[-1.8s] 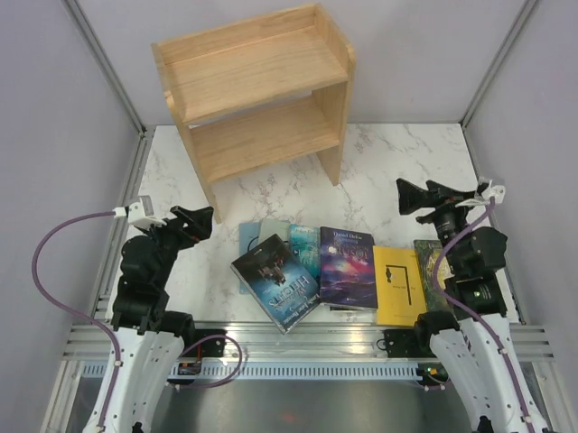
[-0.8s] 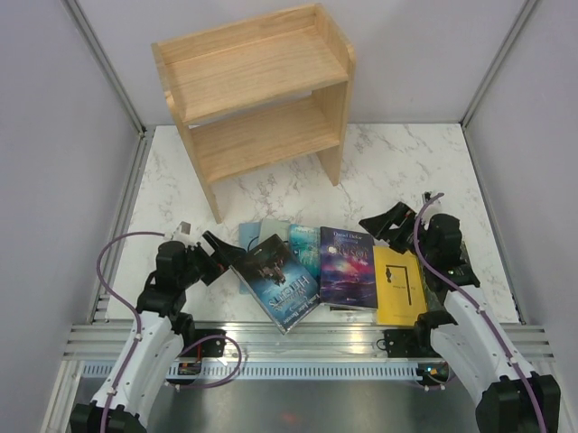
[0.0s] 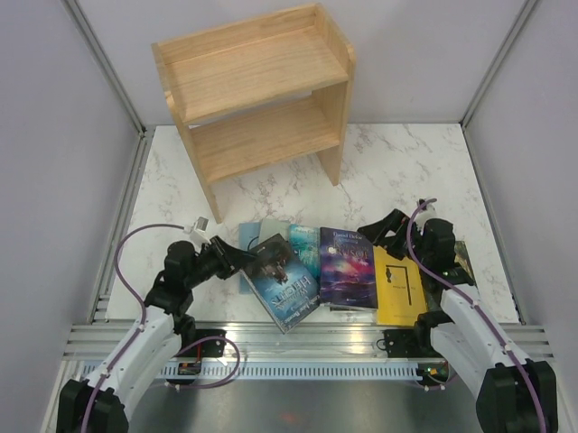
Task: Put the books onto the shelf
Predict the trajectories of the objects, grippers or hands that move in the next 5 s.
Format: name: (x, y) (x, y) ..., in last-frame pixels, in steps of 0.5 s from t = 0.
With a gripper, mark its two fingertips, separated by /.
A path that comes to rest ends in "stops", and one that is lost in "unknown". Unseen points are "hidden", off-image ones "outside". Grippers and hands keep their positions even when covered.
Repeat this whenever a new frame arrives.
dark blue Wuthering Heights book: (281, 282) (273, 265) (276, 254) (279, 246) (278, 244) (276, 242) (269, 222) (256, 174) (247, 153) (242, 156) (236, 157)
robot's left gripper: (253, 258)/(255, 256) (247, 239)/(250, 237) (249, 227)/(251, 225) (247, 219)/(247, 217) (247, 219)/(247, 217) (225, 216)/(236, 203) (189, 231)/(210, 214) (188, 242)/(209, 227) (192, 249)/(212, 235) (191, 254)/(213, 241) (193, 255)/(214, 242)
robot's right gripper: (360, 229)/(376, 239) (352, 230)/(365, 236) (325, 244)/(334, 247) (311, 251)/(316, 252) (304, 250)/(304, 251) (303, 253)/(303, 253) (295, 218)/(297, 219) (278, 163)/(280, 165) (247, 148)/(249, 151) (242, 152)/(251, 165) (247, 168)/(260, 180)

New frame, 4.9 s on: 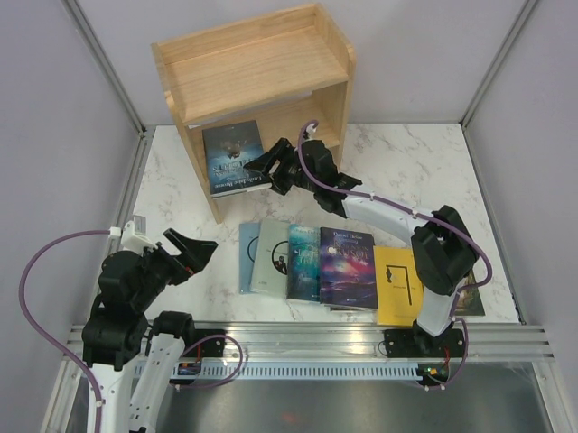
dark blue Wuthering Heights book: (237, 158) (233, 154) (229, 150) (226, 147) stops
purple Robinson Crusoe book: (348, 268) (348, 268) (348, 268) (348, 268) (348, 268) (348, 268) (347, 268) (343, 265) (341, 253) (320, 248) (299, 242)
robot's left gripper: (193, 255)/(214, 242) (195, 257)/(216, 244) (195, 258)/(217, 245) (196, 257)/(217, 244) (196, 257)/(218, 244) (222, 248)/(242, 239) (288, 261)/(311, 260) (310, 268)/(333, 266) (328, 258)/(328, 258) (302, 250)/(305, 250) (279, 244)/(281, 243)
robot's right gripper: (247, 166)/(259, 179) (256, 174)/(267, 184) (257, 175)/(262, 179) (253, 154)/(257, 158) (260, 154)/(280, 171) (331, 202)/(356, 215) (349, 251)/(377, 260) (355, 263)/(366, 267) (354, 254)/(367, 259) (334, 252)/(354, 262) (324, 256)/(333, 267)

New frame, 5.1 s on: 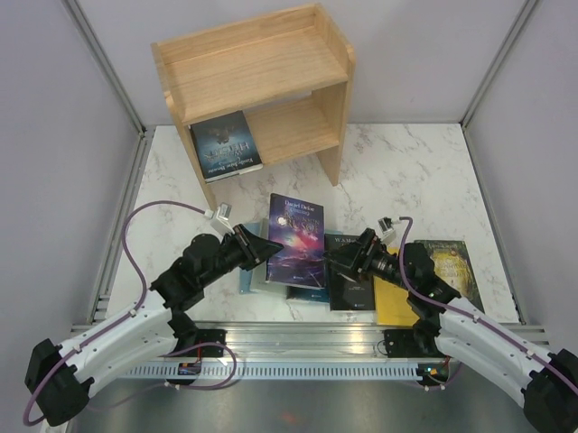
purple Robinson Crusoe book: (296, 241) (298, 236) (298, 231) (294, 216) (283, 182) (247, 125) (221, 93) (214, 89) (218, 93) (213, 90) (207, 86)
robot's left gripper: (279, 245)/(281, 244) (281, 239)/(282, 238) (280, 235)/(280, 234) (276, 229)/(276, 227) (227, 229)/(245, 219) (183, 252)/(204, 241) (167, 262)/(188, 250) (161, 264)/(183, 252) stops
robot's right gripper: (323, 254)/(331, 264) (318, 259)/(327, 268) (319, 254)/(319, 259) (315, 248)/(315, 250) (309, 212)/(309, 213) (278, 150)/(279, 153) (236, 103)/(237, 107) (242, 100)/(252, 125) (259, 108)/(264, 123) (258, 113)/(259, 116) (248, 97)/(249, 102)

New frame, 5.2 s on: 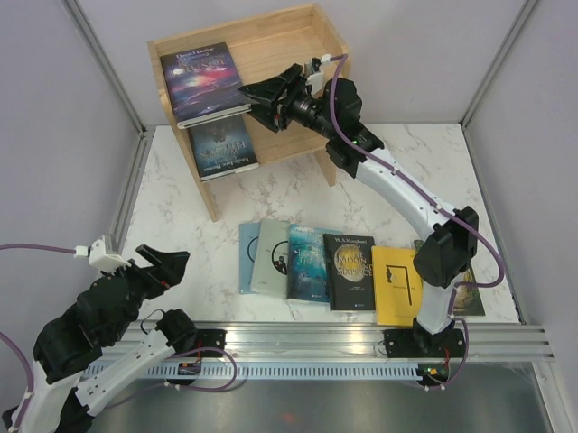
pale green Great Gatsby book: (277, 259) (277, 259) (277, 259) (277, 259) (278, 258) (275, 250) (268, 236) (262, 223) (259, 218) (257, 213) (270, 202)
robot's left gripper: (162, 265)/(186, 252) (183, 259)/(211, 249) (231, 260)/(257, 252) (251, 266)/(271, 257) (274, 264)/(275, 264) (251, 252)/(253, 250) (242, 226)/(244, 224) (247, 232)/(248, 229) (245, 228)/(245, 225) (244, 227)/(243, 225) (216, 235)/(229, 223)
robot's right gripper: (241, 89)/(245, 107) (266, 117)/(276, 140) (324, 203)/(341, 215) (327, 231)/(347, 242) (324, 235)/(344, 245) (306, 251)/(322, 256) (280, 260)/(297, 266) (280, 245)/(290, 253) (284, 233)/(286, 239) (277, 236)/(277, 238) (294, 232)/(295, 234)

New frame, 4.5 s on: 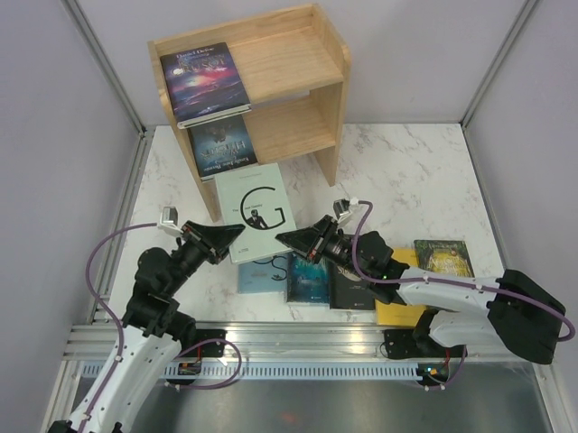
pale green Great Gatsby book: (256, 213) (271, 201) (276, 184) (237, 142) (212, 82) (220, 85) (222, 86) (219, 84) (215, 81) (211, 78) (209, 78)
robot's left gripper: (243, 227)/(243, 225) (213, 236)/(227, 224) (199, 244)/(226, 235) stops
robot's right gripper: (277, 236)/(278, 238) (295, 232)/(296, 233) (304, 212)/(306, 214) (263, 164)/(265, 167) (233, 99)/(235, 104) (236, 74)/(242, 103) (248, 100)/(253, 121) (259, 98)/(262, 111) (260, 104)/(261, 110) (250, 97)/(251, 102) (240, 84)/(243, 104)

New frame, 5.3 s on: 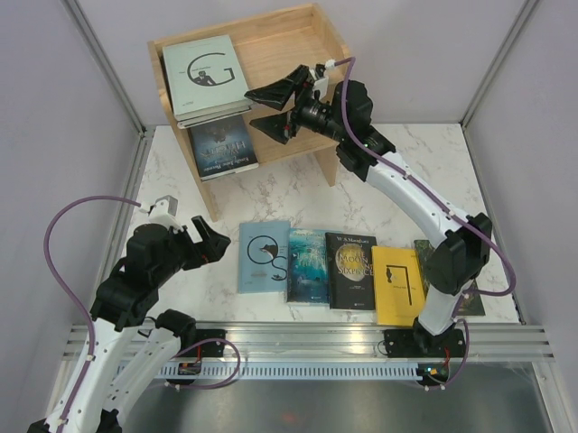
teal ocean-cover book: (312, 267) (312, 267) (312, 267) (313, 266) (311, 263) (294, 257) (279, 247) (277, 239) (276, 233) stops
robot's left gripper: (200, 246)/(228, 239) (217, 246)/(243, 240) (256, 265)/(278, 259) (284, 264)/(303, 259) (307, 264)/(313, 259) (303, 268)/(306, 266) (270, 250)/(274, 248) (265, 241)/(268, 239) (268, 235)/(271, 233) (267, 230)/(268, 227) (266, 224)/(268, 220)
robot's right gripper: (249, 94)/(254, 120) (299, 165)/(308, 184) (334, 247)/(354, 259) (339, 259)/(360, 270) (337, 255)/(357, 266) (339, 258)/(358, 268) (323, 256)/(338, 262) (306, 260)/(319, 264) (302, 255)/(310, 260) (304, 247)/(304, 250) (304, 242)/(303, 245)

